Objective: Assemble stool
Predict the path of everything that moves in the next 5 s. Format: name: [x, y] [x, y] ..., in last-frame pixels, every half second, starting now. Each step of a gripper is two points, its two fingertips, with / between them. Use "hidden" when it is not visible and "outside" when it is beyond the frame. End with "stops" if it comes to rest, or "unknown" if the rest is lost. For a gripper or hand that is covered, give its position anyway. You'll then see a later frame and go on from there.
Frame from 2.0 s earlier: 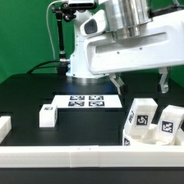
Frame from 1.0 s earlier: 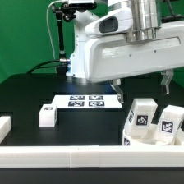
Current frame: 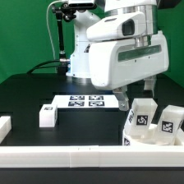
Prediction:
white stool leg: [141, 118] [141, 118] [140, 118] [140, 118] [139, 118] [137, 119] [136, 120] [136, 120] [143, 119] [149, 119] [150, 120]
white stool leg: [170, 125] [170, 125] [169, 125] [169, 125] [168, 125] [168, 125] [169, 125] [169, 121] [165, 114] [162, 113] [162, 113]
gripper: [128, 108]/[146, 100] [137, 112]/[141, 103] [138, 115]/[135, 107] [136, 113]/[135, 109] [134, 113]/[137, 109] [127, 114]/[139, 110] [125, 114]/[142, 112] [125, 114]/[143, 113] [138, 113]/[154, 113] [149, 113]/[160, 114] [148, 112]/[164, 114]

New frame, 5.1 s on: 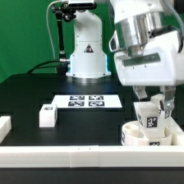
gripper: [147, 110]/[164, 112] [143, 93]/[166, 91] [138, 96]/[172, 91] [134, 98]/[171, 91] [135, 100]/[166, 94] [136, 102]/[159, 95] [145, 103]/[153, 98] [153, 109]/[146, 103] [152, 110]/[143, 105] [149, 109]/[145, 106] [146, 109]/[148, 106]

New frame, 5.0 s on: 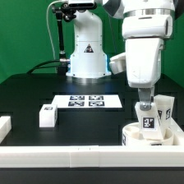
white stool leg: [149, 121] [152, 122] [159, 122] [161, 122] [162, 122] [165, 122] stops
white stool leg: [162, 114] [162, 114] [156, 113] [153, 113] [153, 113] [153, 112] [153, 112] [152, 112] [151, 112] stops
gripper: [146, 109]/[148, 106] [144, 109]/[156, 106] [148, 108]/[165, 106] [150, 107]/[169, 106] [152, 107]/[171, 106] [160, 106]/[175, 107] [167, 105]/[175, 107] [172, 104]/[176, 107] [165, 103]/[176, 108] [172, 95]/outside [166, 97]/outside

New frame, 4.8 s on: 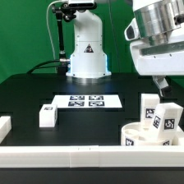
white stool leg: [150, 112] [150, 112] [150, 112] [150, 112] [150, 112] [150, 112] [150, 112] [151, 112] [153, 112] [154, 112] [156, 112]
gripper: [169, 96]/outside [165, 96]/outside [164, 97]/outside [165, 102]/outside [171, 106]/[182, 98] [172, 112]/[171, 103] [171, 114]/[160, 105] [166, 114]/[157, 108] [163, 113]/[158, 109] [158, 113]/[161, 109] [152, 113]/[163, 109]

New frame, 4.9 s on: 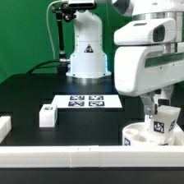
white stool leg: [164, 124] [162, 126] [159, 127] [157, 127] stops
white stool leg: [155, 112] [157, 112] [160, 112] [163, 114] stops
gripper: [153, 113]/[162, 109] [152, 112]/[167, 110] [148, 112]/[166, 110] [141, 112]/[171, 110] [110, 101]/[145, 100] [104, 102]/[140, 101] [78, 101]/[111, 101] [53, 104]/[85, 104] [34, 108]/[64, 109] [25, 110]/[55, 110] [33, 112]/[61, 110]

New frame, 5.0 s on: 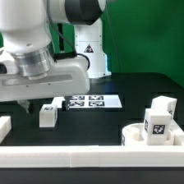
white stool leg: [48, 116] [48, 116] [48, 116] [48, 116] [48, 116] [48, 116] [49, 116] [61, 102] [76, 99] [85, 99] [93, 100]
gripper: [33, 112]/[61, 110] [34, 110]/[62, 107] [33, 112]/[62, 109] [31, 111]/[59, 112] [35, 112]/[61, 112] [36, 116]/[63, 116] [41, 116]/[55, 116] [49, 104]/[64, 104] [72, 96]/[87, 97] [75, 101]/[91, 101] [89, 90]/[106, 90]

